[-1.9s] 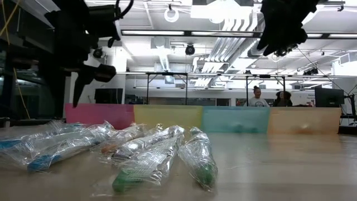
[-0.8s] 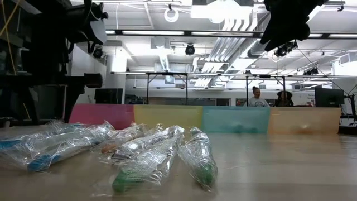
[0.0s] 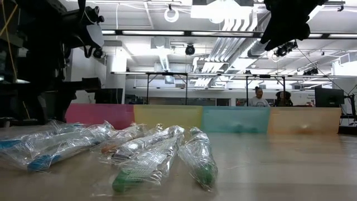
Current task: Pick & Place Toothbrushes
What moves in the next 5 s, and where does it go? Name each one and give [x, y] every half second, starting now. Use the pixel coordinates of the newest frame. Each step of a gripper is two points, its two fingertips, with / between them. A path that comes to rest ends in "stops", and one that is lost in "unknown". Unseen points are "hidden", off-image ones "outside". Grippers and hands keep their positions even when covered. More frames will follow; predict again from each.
wrapped pink toothbrush: [33, 129] [31, 128] [27, 116] [70, 98] [97, 87] [110, 86] [119, 92] [120, 101] [119, 106] hidden hidden
robot's left gripper: [57, 131]/[48, 132] [49, 131]/[48, 131] [52, 117]/[51, 117] [77, 96]/[76, 96] [97, 74]/[96, 74] [107, 73]/[106, 73] [112, 81]/[112, 82] [117, 96]/[117, 96] [122, 100]/[111, 101] [122, 86]/[113, 88] [122, 66]/[114, 69]
robot's right gripper: [262, 44]/[266, 50] [263, 44]/[267, 50] [265, 52]/[269, 57] [262, 59]/[266, 66] [262, 61]/[266, 68] [261, 61]/[265, 67] [260, 60]/[264, 66] [258, 56]/[262, 63] [258, 56]/[262, 63] [258, 56]/[261, 63] [244, 34]/[247, 47]

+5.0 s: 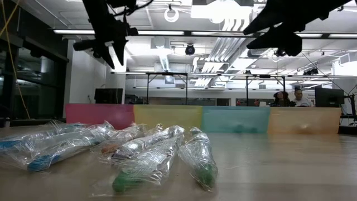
wrapped blue toothbrush: [39, 133] [39, 133] [39, 133] [39, 133] [39, 133] [39, 133] [36, 133] [42, 118] [125, 59] [171, 24] [189, 29]
robot's left gripper: [122, 66]/[114, 69] [106, 64]/[98, 67] [91, 64]/[82, 68] [80, 72]/[68, 75] [70, 111]/[48, 114] [84, 128]/[58, 132] [66, 136]/[58, 137] [57, 119]/[56, 119] [119, 67]/[119, 68] [161, 54]/[161, 54] [184, 58]/[184, 58]
robot's right gripper: [244, 34]/[247, 47] [214, 13]/[219, 33] [198, 28]/[211, 46] [210, 42]/[224, 59] [212, 44]/[225, 59] [215, 41]/[228, 57] [216, 39]/[230, 56] [227, 54]/[238, 64] [241, 79]/[249, 79] [227, 79]/[233, 81] [209, 52]/[213, 55]

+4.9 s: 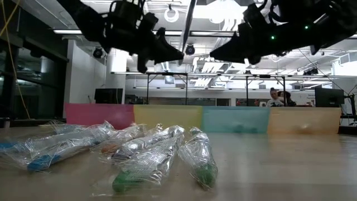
wrapped blue toothbrush: [188, 28] [195, 35] [205, 43] [205, 45] [207, 50] [221, 73] [221, 88] [208, 107] [217, 112] [219, 114] [220, 116]
robot's left gripper: [182, 57]/[182, 57] [193, 61]/[193, 61] [203, 68]/[203, 68] [203, 69]/[203, 69] [202, 71]/[201, 72] [186, 76]/[182, 78] [181, 81]/[176, 82] [169, 73]/[163, 73] [150, 86]/[143, 86] [148, 94]/[141, 95] [148, 94]/[141, 95]
robot's right gripper: [210, 56]/[214, 58] [203, 40]/[206, 43] [203, 35]/[205, 39] [204, 30]/[205, 32] [205, 34]/[206, 34] [214, 62]/[214, 61] [216, 78]/[215, 76] [216, 78]/[217, 73] [225, 85]/[228, 87] [216, 96]/[216, 93] [221, 111]/[225, 106]

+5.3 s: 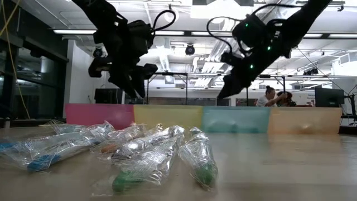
wrapped blue toothbrush: [26, 143] [26, 143] [26, 143] [26, 143] [25, 142] [45, 134] [97, 114] [150, 95] [182, 68] [192, 55] [196, 47]
wrapped blue and white toothbrush: [69, 147] [69, 147] [69, 147] [69, 147] [69, 147] [71, 147] [76, 147] [82, 146] stops
robot's left gripper: [142, 97]/[135, 97] [112, 102]/[101, 100] [76, 95]/[59, 95] [53, 77]/[29, 84] [40, 129]/outside [13, 153]/[8, 155] [38, 113]/[38, 113] [144, 90]/[144, 90] [182, 69]/[182, 69] [186, 54]/[186, 54] [193, 52]/[193, 52]
robot's right gripper: [219, 98]/[224, 94] [219, 64]/[222, 65] [224, 58]/[225, 61] [227, 52]/[227, 56] [232, 47]/[230, 54] [240, 47]/[236, 54] [244, 54]/[240, 60] [220, 68]/[218, 68] [212, 69]/[214, 65] [195, 46]/[199, 46] [194, 31]/[196, 33]

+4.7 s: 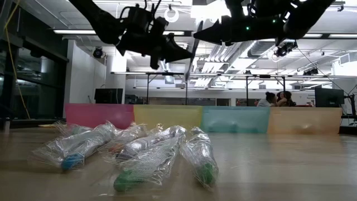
wrapped blue toothbrush: [194, 51] [197, 44] [204, 56] [215, 74] [222, 92] [220, 95] [213, 111] [213, 111] [213, 111] [215, 113] [218, 116]
robot's left gripper: [191, 55]/[191, 55] [194, 49]/[194, 49] [193, 52]/[192, 55] [189, 60]/[187, 65] [187, 66]/[184, 71] [186, 67]/[183, 73] [184, 72]/[181, 76] stops
robot's right gripper: [194, 37]/[197, 38] [195, 28]/[196, 29] [200, 40]/[200, 40] [213, 67]/[213, 66] [216, 82]/[216, 81] [216, 83]/[216, 80] [221, 91]/[223, 86] [212, 90]/[212, 90] [209, 108]/[209, 105] [214, 108]/[214, 107] [203, 90]/[203, 90]

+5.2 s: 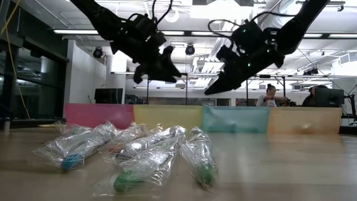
wrapped green toothbrush: [77, 130] [77, 130] [77, 130] [78, 130] [77, 131] [67, 133] [116, 86] [189, 32] [195, 26] [197, 30] [199, 32]
robot's left gripper: [181, 76]/[176, 81] [142, 88]/[130, 90] [112, 94]/[96, 96] [109, 119]/[92, 120] [103, 136]/[87, 136] [76, 132]/[74, 132] [115, 94]/[113, 94] [184, 48]/[183, 49] [193, 40]/[193, 40] [196, 40]/[196, 40] [197, 41]/[193, 46]
robot's right gripper: [205, 93]/[205, 93] [217, 78]/[217, 78] [224, 74]/[223, 76] [234, 72]/[231, 75] [244, 72]/[240, 75] [245, 75]/[242, 77] [239, 73]/[236, 75] [217, 40]/[215, 41] [203, 3]/[201, 6] [197, 0]/[195, 3] [196, 8]/[196, 8]

